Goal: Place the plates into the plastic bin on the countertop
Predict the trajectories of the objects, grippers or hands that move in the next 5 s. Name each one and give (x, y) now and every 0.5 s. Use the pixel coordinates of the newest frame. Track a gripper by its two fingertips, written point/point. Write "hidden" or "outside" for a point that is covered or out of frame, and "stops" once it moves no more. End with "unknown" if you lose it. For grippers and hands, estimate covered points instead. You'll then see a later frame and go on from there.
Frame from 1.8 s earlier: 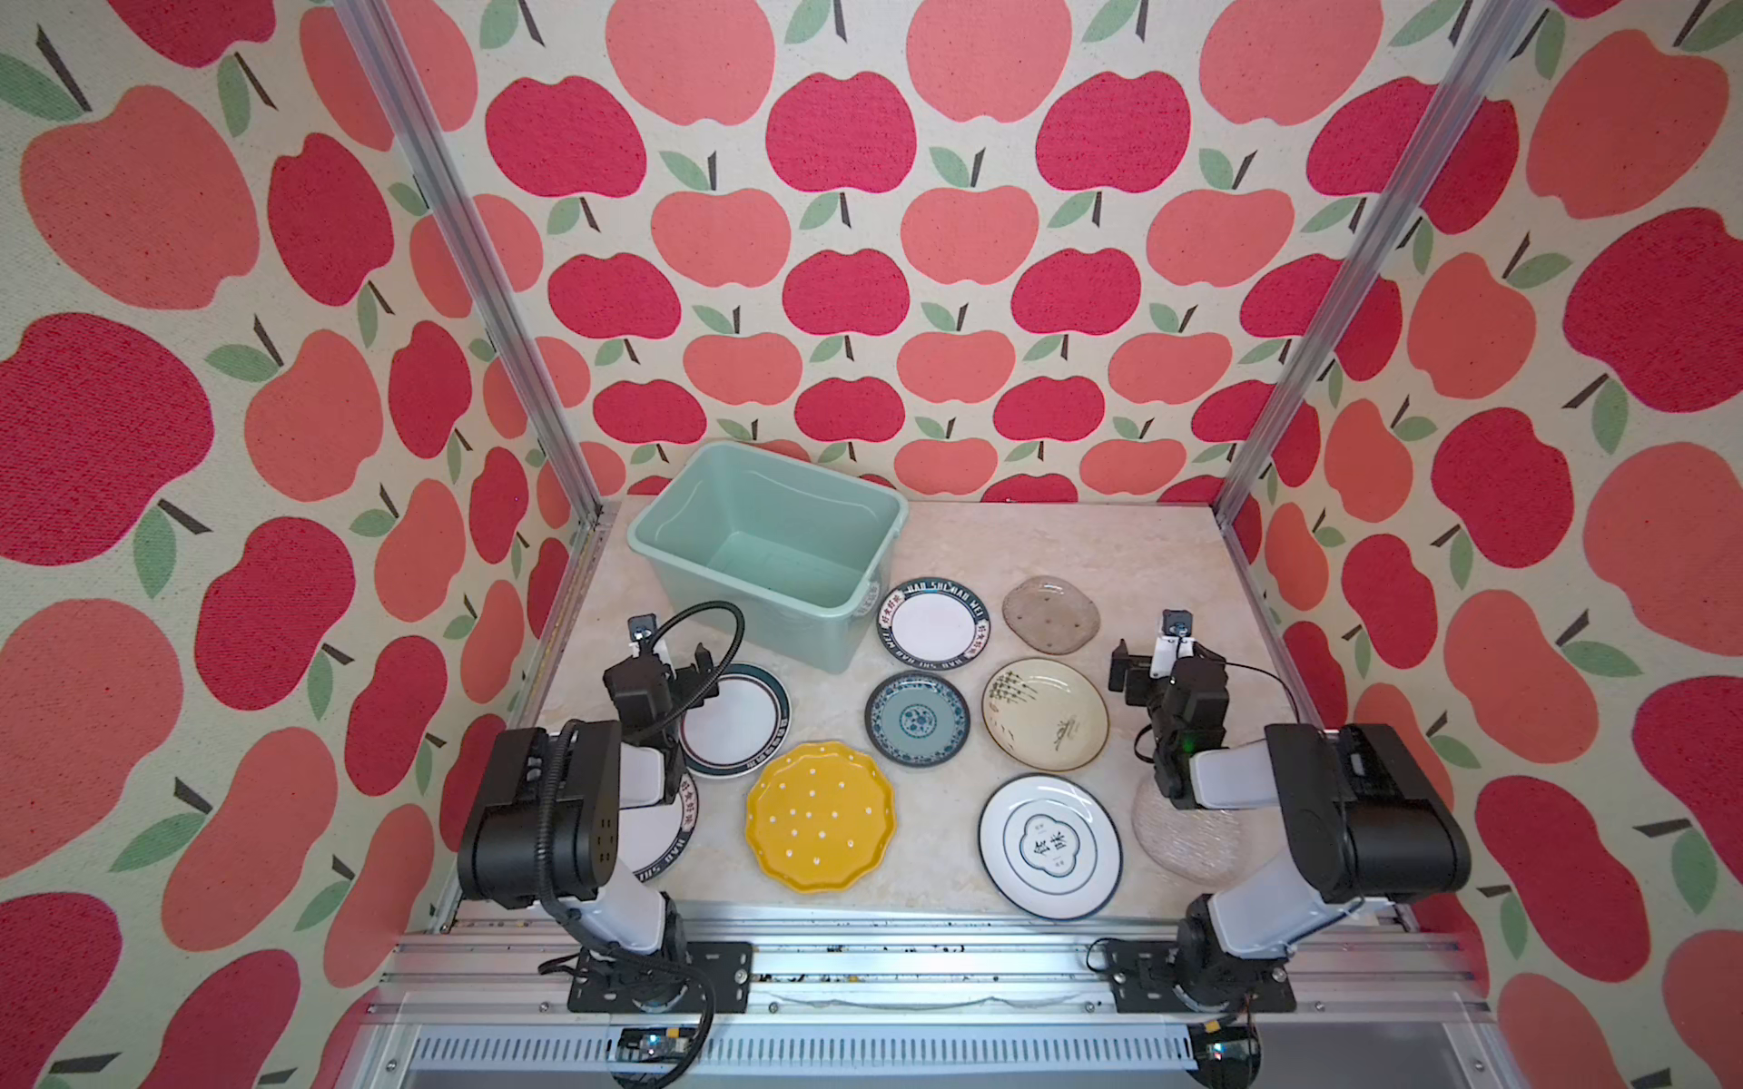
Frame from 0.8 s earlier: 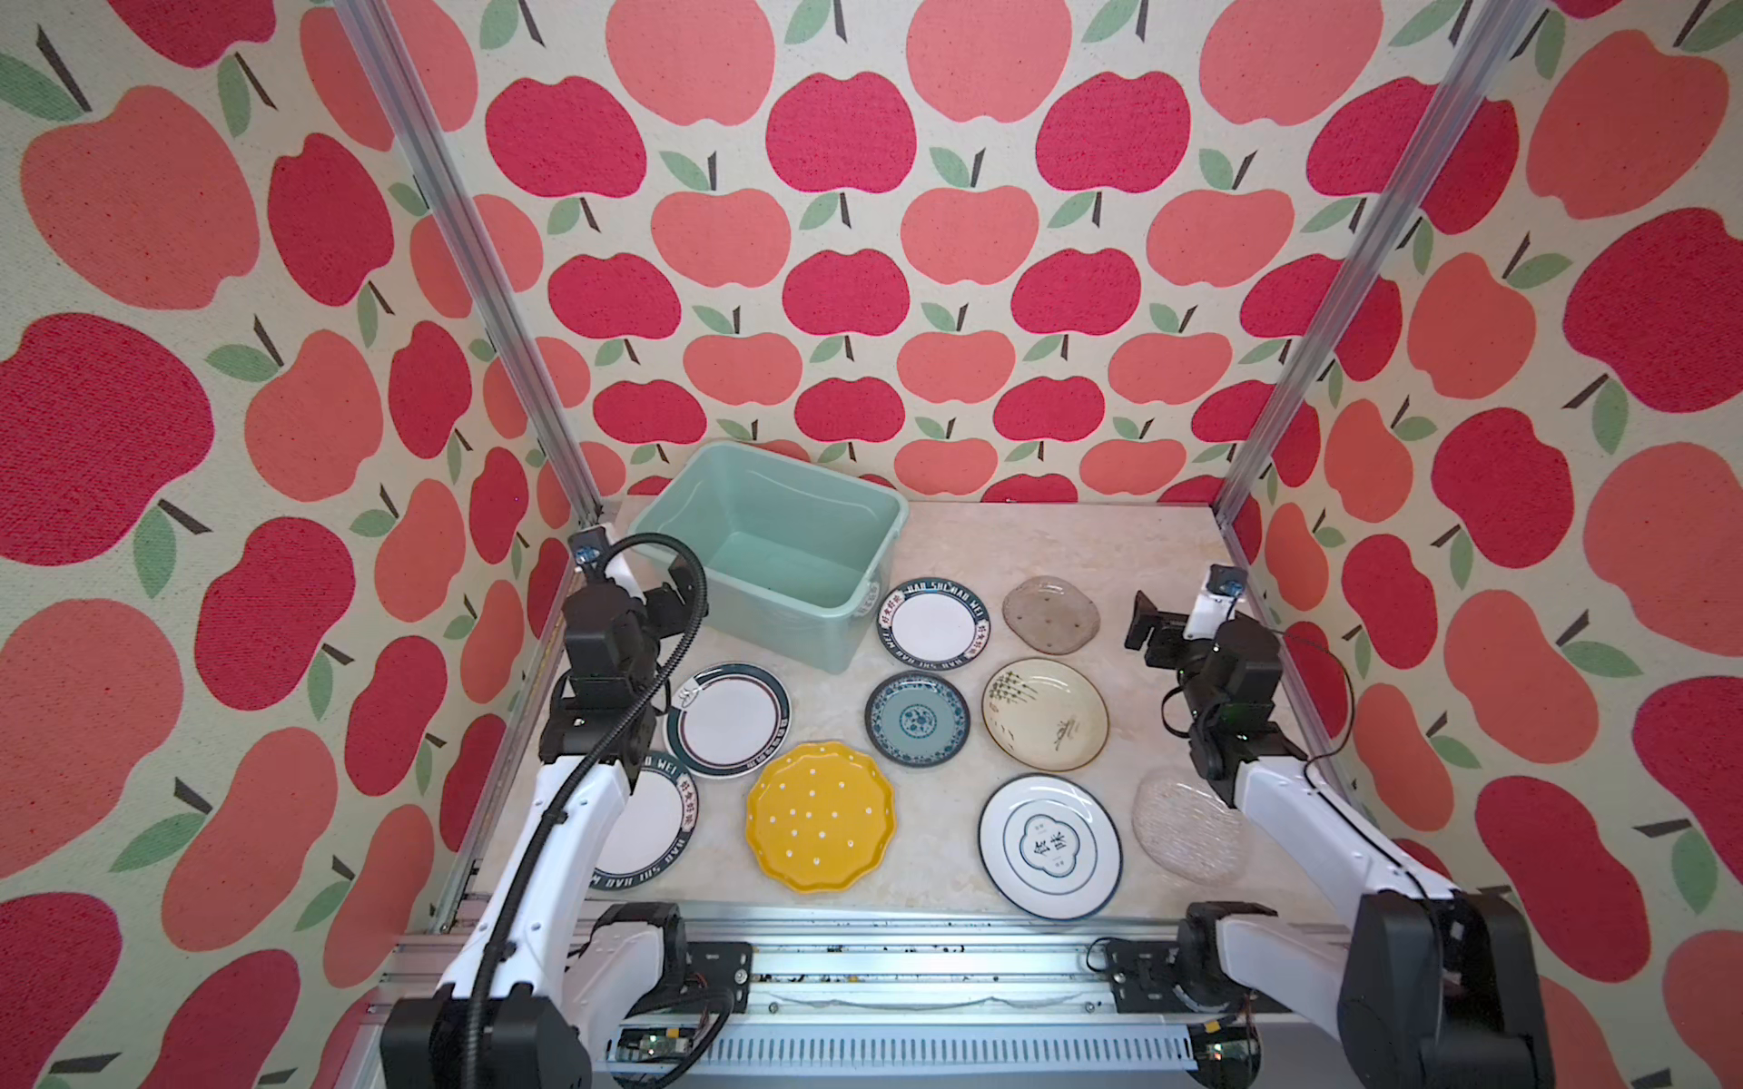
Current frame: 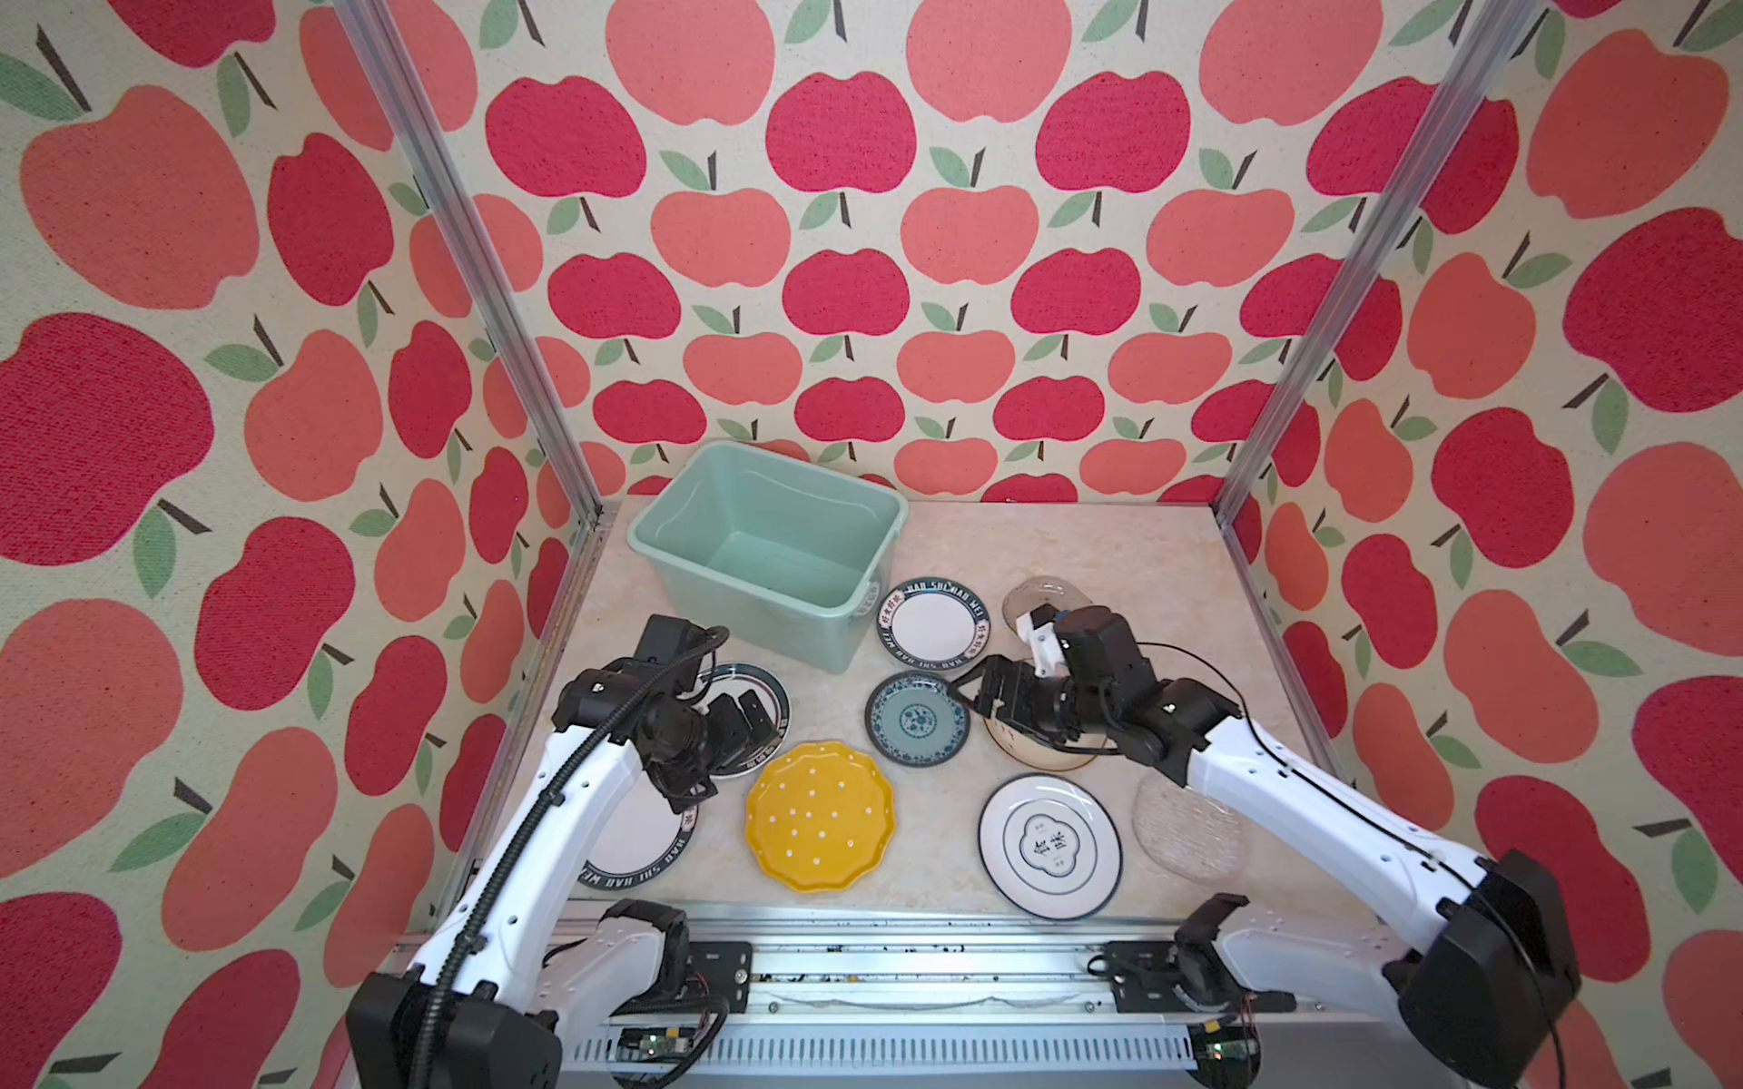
yellow dotted plate: (820, 814) (820, 814) (820, 814) (820, 813) (820, 811) (820, 803) (820, 792) (839, 782) (877, 750) (900, 699) (895, 693)
left gripper: (754, 697)/(760, 743) (776, 751)/(745, 802) (794, 782)/(742, 833) (801, 777)/(753, 822) (801, 779)/(754, 822) (804, 779)/(756, 821) (808, 779)/(759, 820) (810, 754)/(766, 793) (813, 701)/(784, 733) (837, 685)/(815, 712) (842, 689)/(823, 712)
right gripper: (956, 683)/(983, 713) (902, 742)/(946, 774) (857, 779)/(911, 813) (846, 776)/(898, 810) (850, 776)/(896, 809) (848, 778)/(891, 808) (845, 781)/(884, 806) (872, 788)/(891, 800) (911, 755)/(921, 763) (938, 705)/(944, 713) (934, 698)/(939, 707)

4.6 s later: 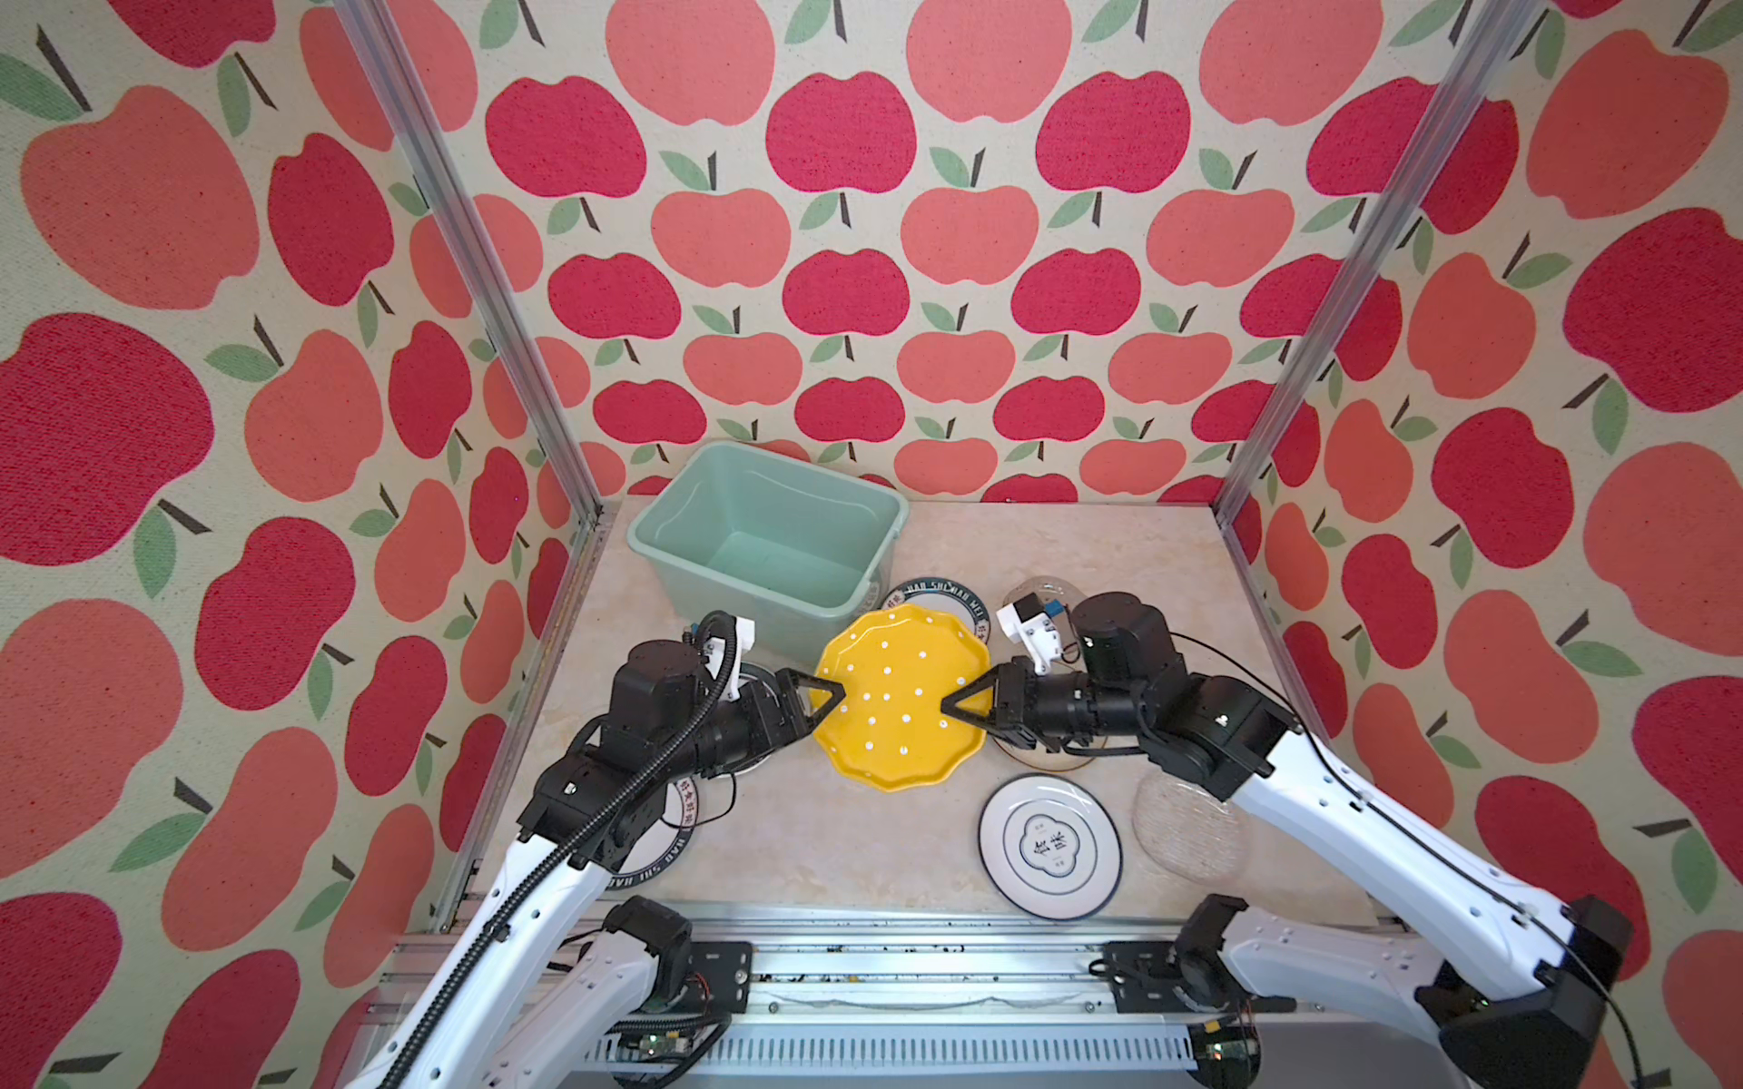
yellow dotted plate: (901, 697) (893, 692) (884, 659) (881, 633) (873, 620) (855, 585) (797, 510) (788, 522) (808, 548) (812, 566) (814, 566)
left gripper: (844, 689)/(823, 716) (842, 689)/(823, 711) (851, 667)/(834, 685) (855, 647)/(842, 659) (846, 631)/(838, 640) (828, 594)/(823, 602) (775, 523)/(770, 531) (767, 524)/(761, 532) (791, 543)/(786, 551) (806, 572)/(798, 580) (809, 572)/(800, 580)
right gripper: (940, 702)/(945, 711) (931, 697)/(937, 705) (920, 666)/(925, 674) (917, 641)/(922, 649) (938, 621)/(947, 638) (967, 596)/(983, 626) (976, 603)/(992, 633) (983, 625)/(997, 653) (978, 652)/(999, 681) stops

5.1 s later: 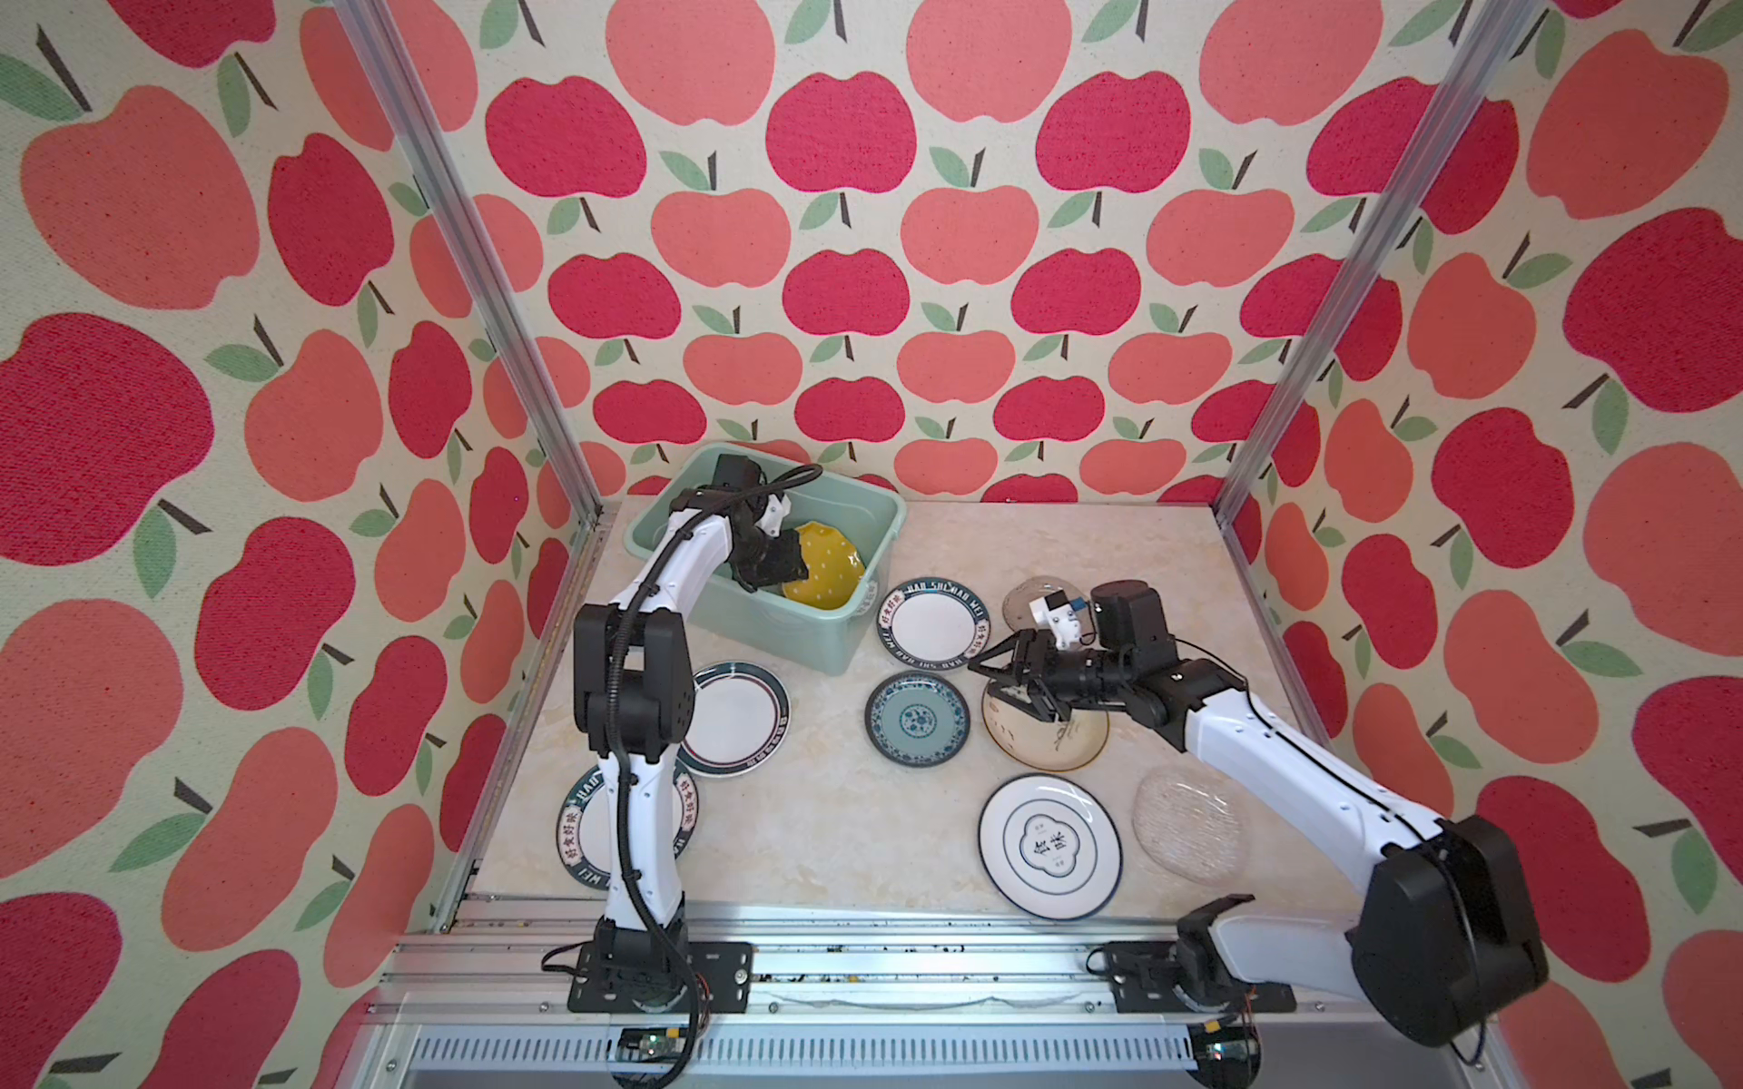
white plate with thin dark rings: (1049, 847) (1049, 847) (1049, 847) (1049, 847) (1049, 847) (1049, 847) (1049, 847) (1049, 847) (1039, 843) (1006, 834) (986, 828)
left gripper: (809, 572)/(801, 580) (803, 577)/(795, 585) (798, 583)/(790, 594) (802, 569)/(790, 598) (794, 546)/(766, 588) (772, 518)/(735, 566) (795, 592)/(786, 634) (858, 695)/(874, 733) (905, 737)/(885, 778) (911, 757)/(846, 800) (908, 769)/(844, 808)
right gripper: (970, 662)/(991, 692) (970, 670)/(991, 700) (970, 675)/(991, 705) (970, 675)/(991, 705) (990, 677)/(1019, 707) (1017, 683)/(1053, 711) (1057, 745)/(1103, 772) (1082, 817)/(1136, 846) (1063, 839)/(1117, 867) (1026, 836)/(1075, 862) (1014, 824)/(1060, 846)

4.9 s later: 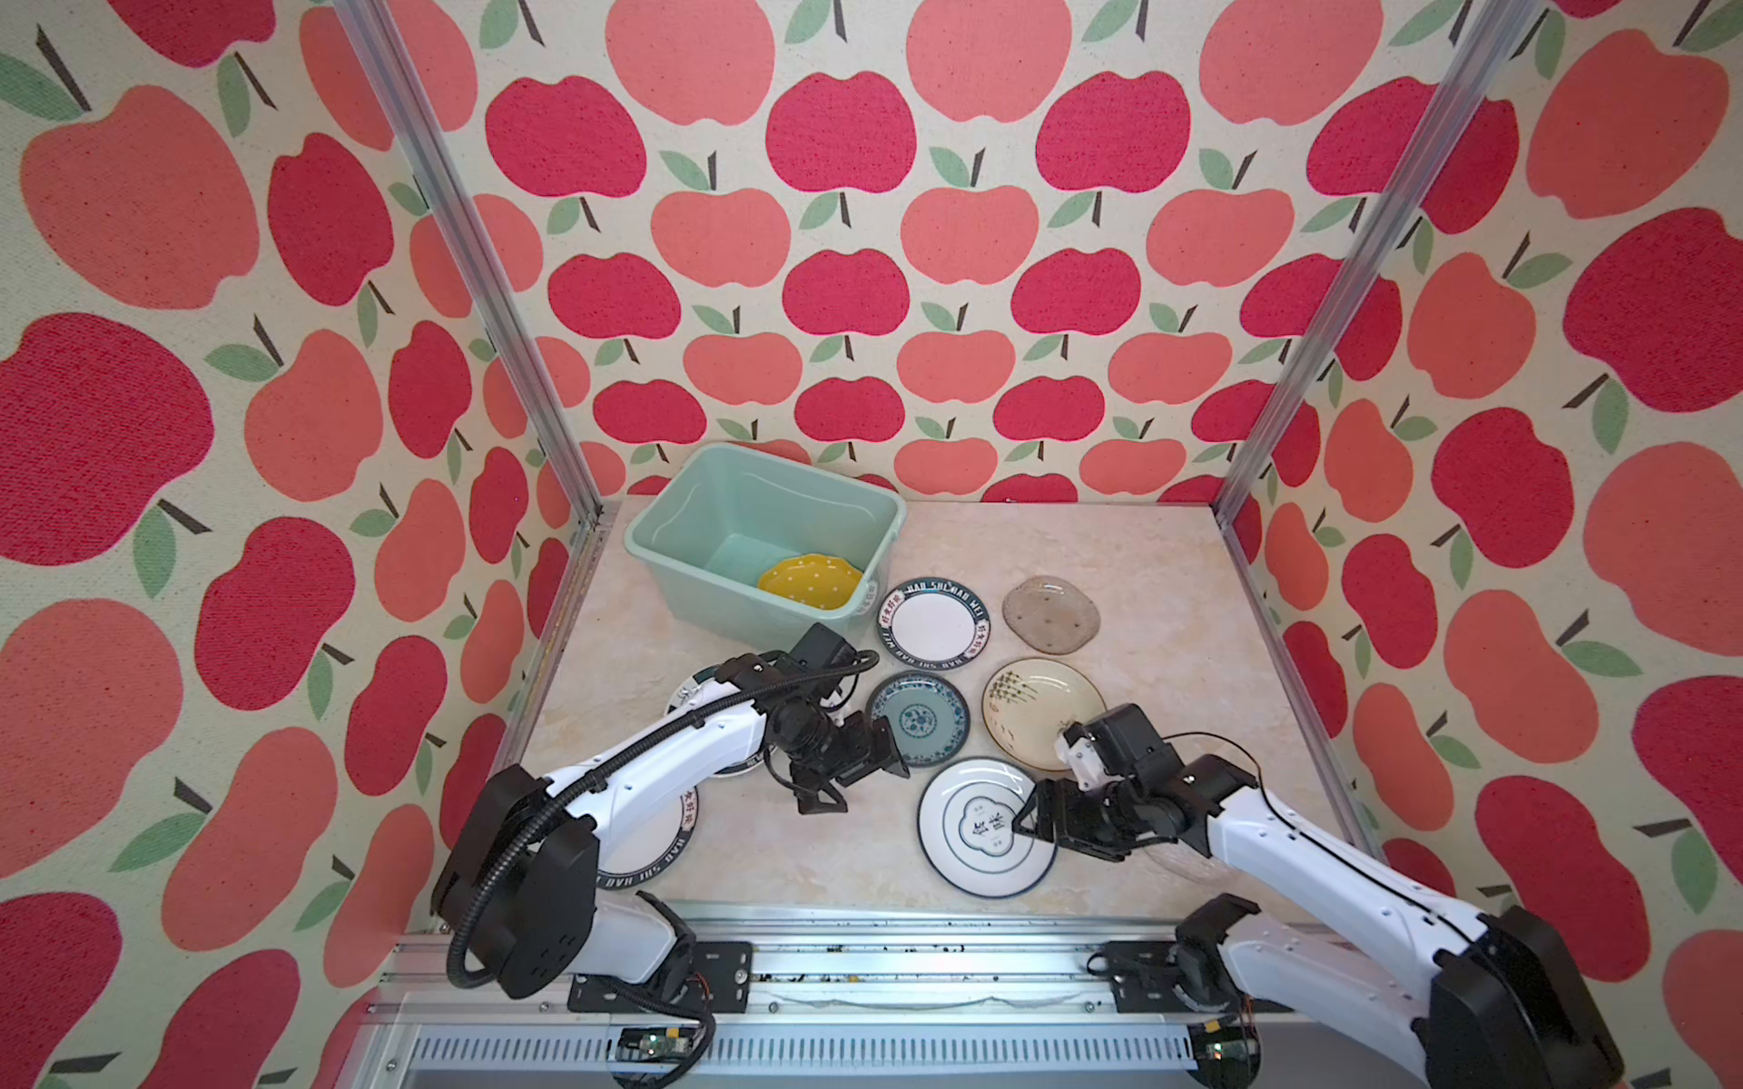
white plate with thin dark rings: (986, 828) (986, 828) (984, 828) (982, 826) (978, 821) (976, 809) (971, 770) (955, 726) (937, 700) (914, 659) (888, 605)
left gripper: (907, 768)/(842, 809) (919, 777)/(860, 807) (942, 795)/(889, 820) (959, 810)/(909, 830) (958, 813)/(907, 830) (946, 789)/(901, 811) (908, 718)/(881, 740) (891, 683)/(876, 701) (901, 669)/(893, 682) (888, 634)/(883, 644) (860, 589)/(854, 598)
right gripper: (1013, 825)/(1059, 847) (1021, 820)/(1062, 841) (1016, 823)/(1057, 844) (1015, 825)/(1053, 847) (1023, 826)/(1050, 845) (1026, 818)/(1043, 830) (1022, 780)/(1033, 789) (1009, 735)/(1015, 743) (993, 706)/(999, 714) (994, 685)/(1003, 696) (1002, 662)/(1017, 679)

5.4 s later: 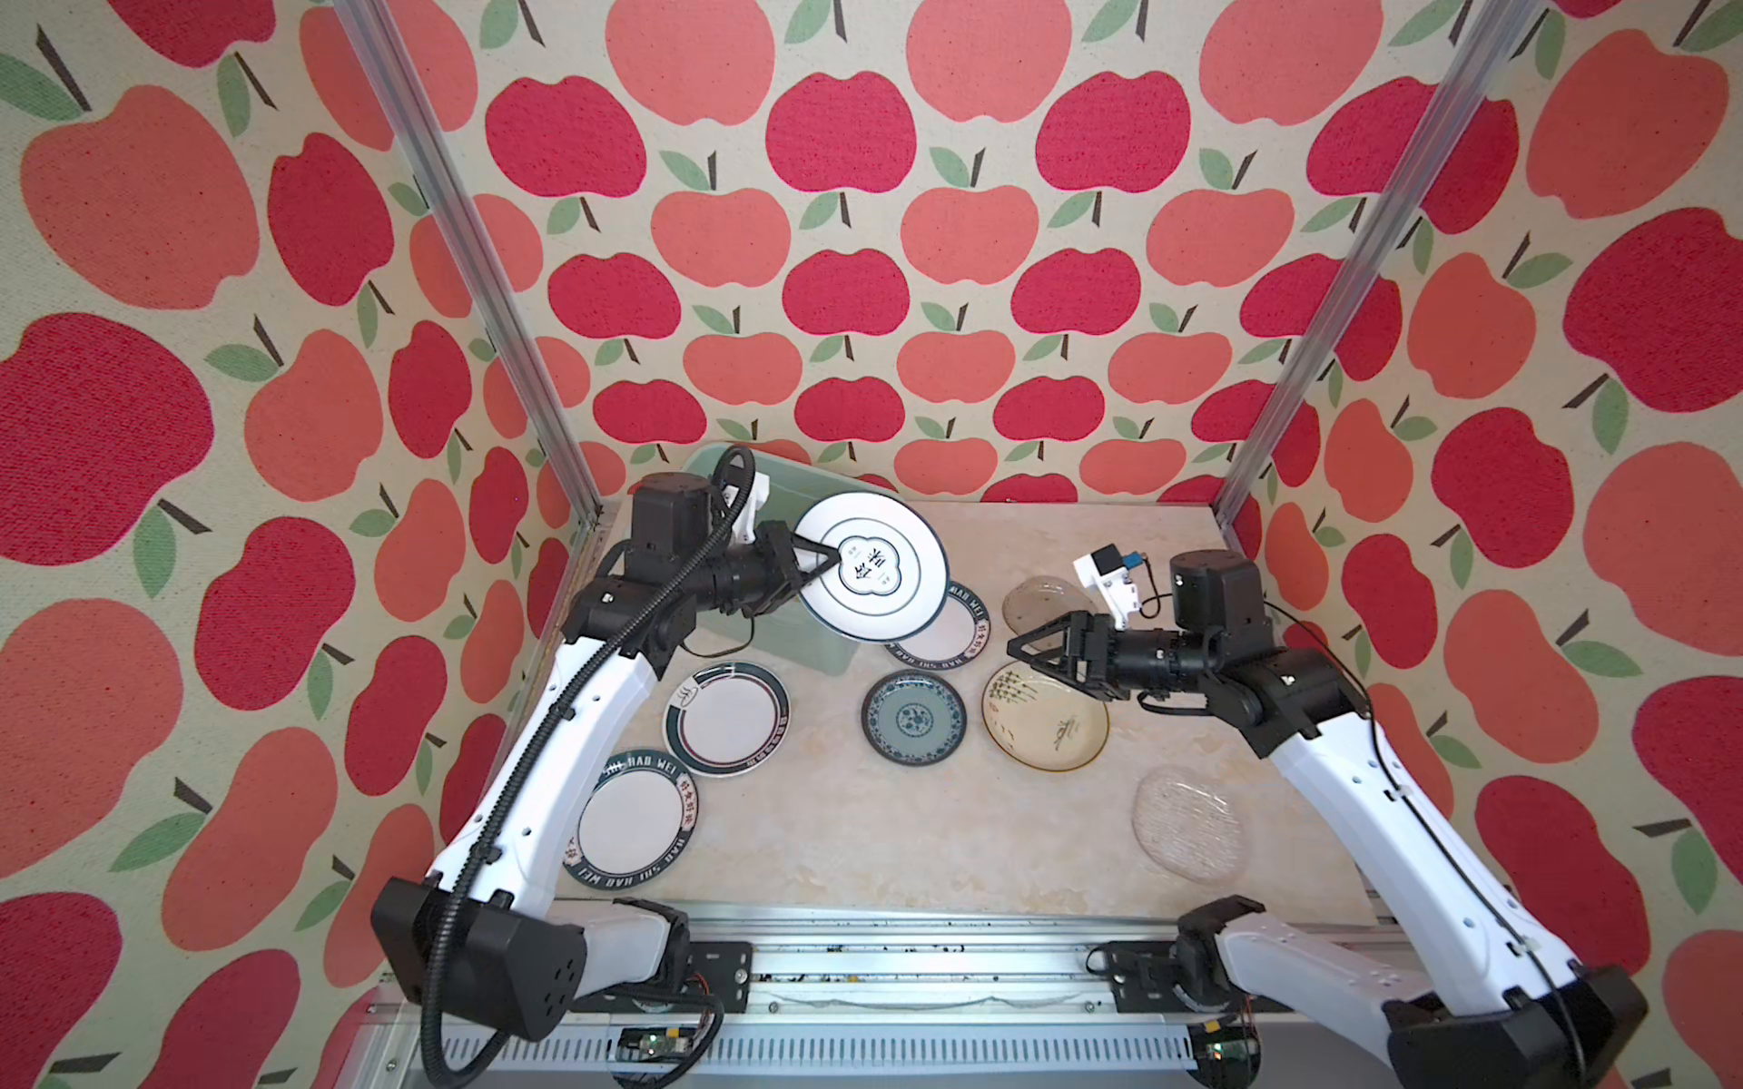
white plate with thin dark rings: (869, 566) (795, 496) (784, 520) (800, 538) (816, 556) (822, 567) (820, 573) (819, 578) (817, 584) stops
left gripper: (839, 555)/(833, 564) (771, 482)/(765, 490) (768, 501)/(763, 509) (786, 521)/(781, 528) (804, 542)/(799, 548) (812, 554)/(807, 560) (814, 562)/(809, 567) (814, 565)/(808, 570) (812, 570)/(806, 576) (812, 567)/(800, 579) (800, 544)/(769, 577)
right gripper: (1008, 645)/(1027, 667) (1008, 667)/(1038, 691) (999, 683)/(1032, 708) (996, 688)/(1028, 712) (993, 692)/(1023, 717) (990, 694)/(1020, 719) (989, 694)/(1019, 719) (985, 693)/(1018, 717) (983, 686)/(1013, 711) (984, 684)/(1015, 708) (988, 675)/(1021, 698)

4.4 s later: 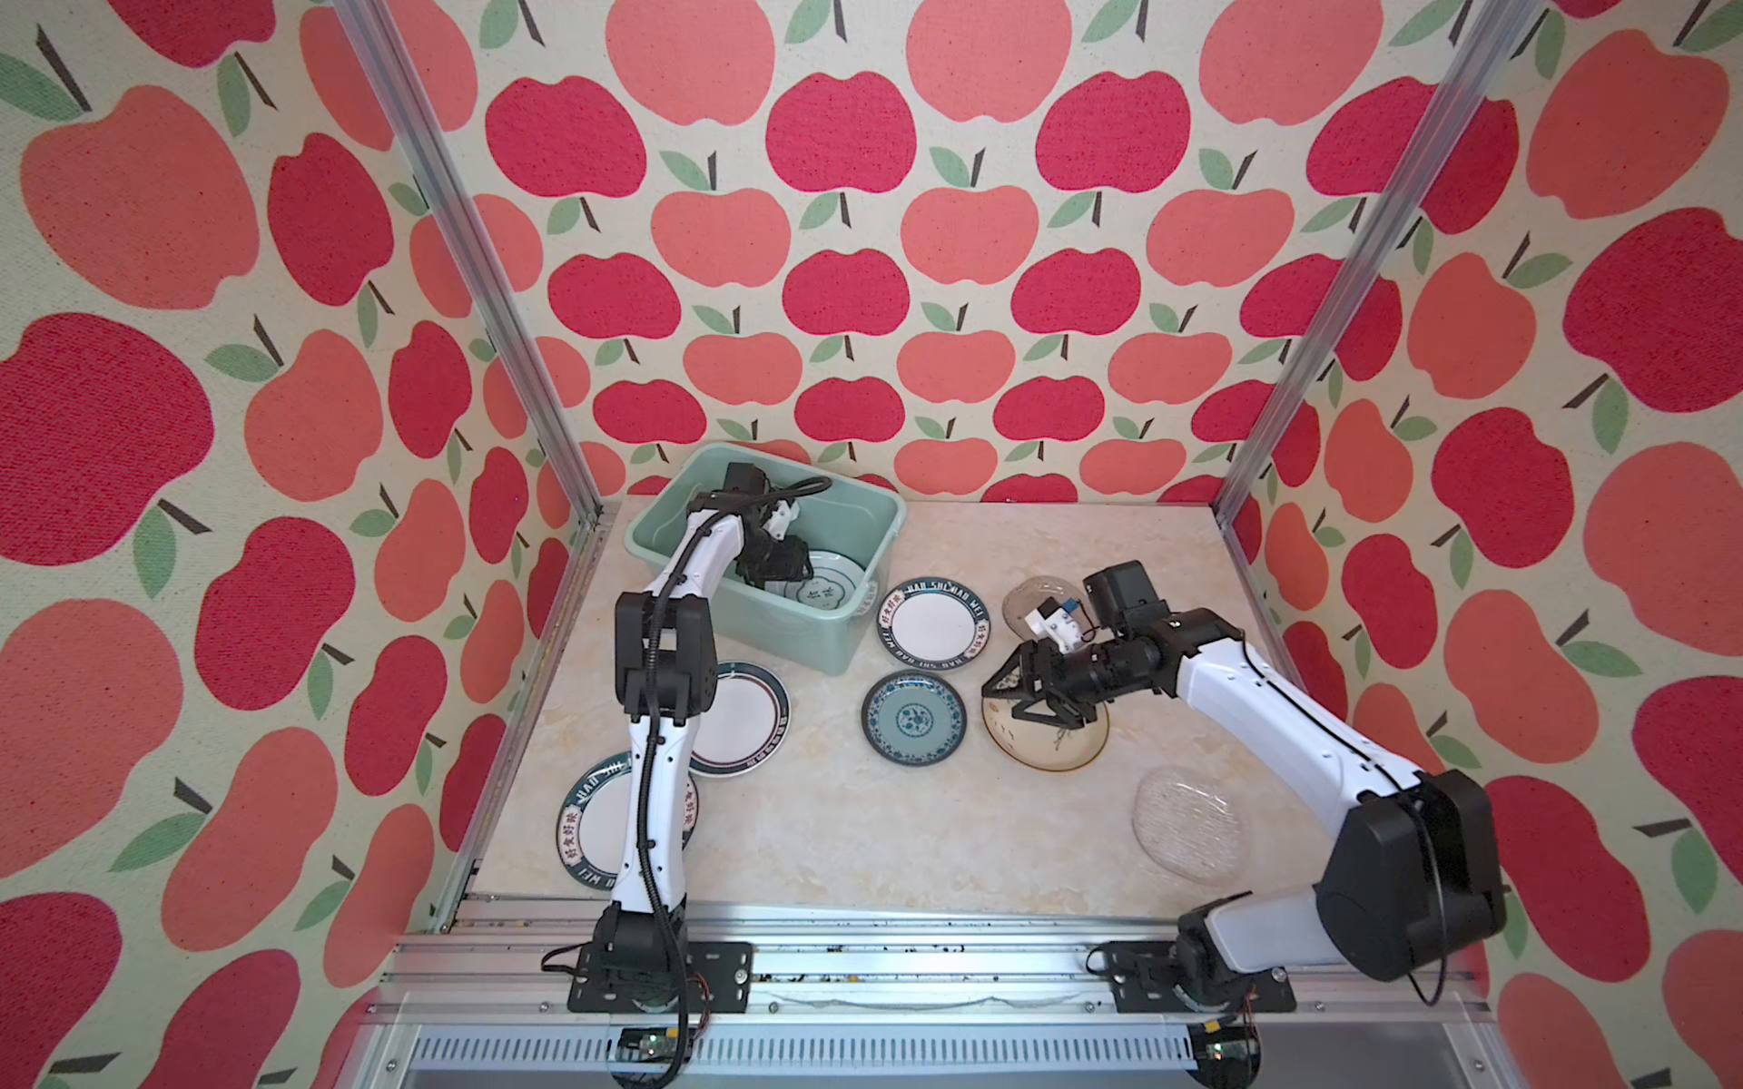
white plate with green lettered rim: (934, 623) (934, 623) (934, 623) (934, 623) (934, 623) (934, 623) (933, 622) (931, 621) (942, 604) (953, 588) (956, 594)
left gripper: (814, 572)/(806, 580) (802, 549)/(775, 577) (790, 525)/(744, 574) (788, 536)/(767, 584) (819, 621)/(801, 665) (827, 623)/(808, 666) (832, 615)/(814, 657) (836, 607)/(820, 648) (843, 611)/(822, 651) (850, 615)/(825, 653) (869, 621)/(842, 651)
right gripper: (983, 686)/(1013, 711) (987, 677)/(1020, 700) (991, 667)/(1027, 689) (997, 644)/(1034, 666) (980, 638)/(1013, 659) (971, 634)/(1001, 655) (967, 634)/(992, 651) (964, 634)/(983, 648) (978, 617)/(991, 628) (991, 599)/(999, 607) (1005, 604)/(1010, 613)

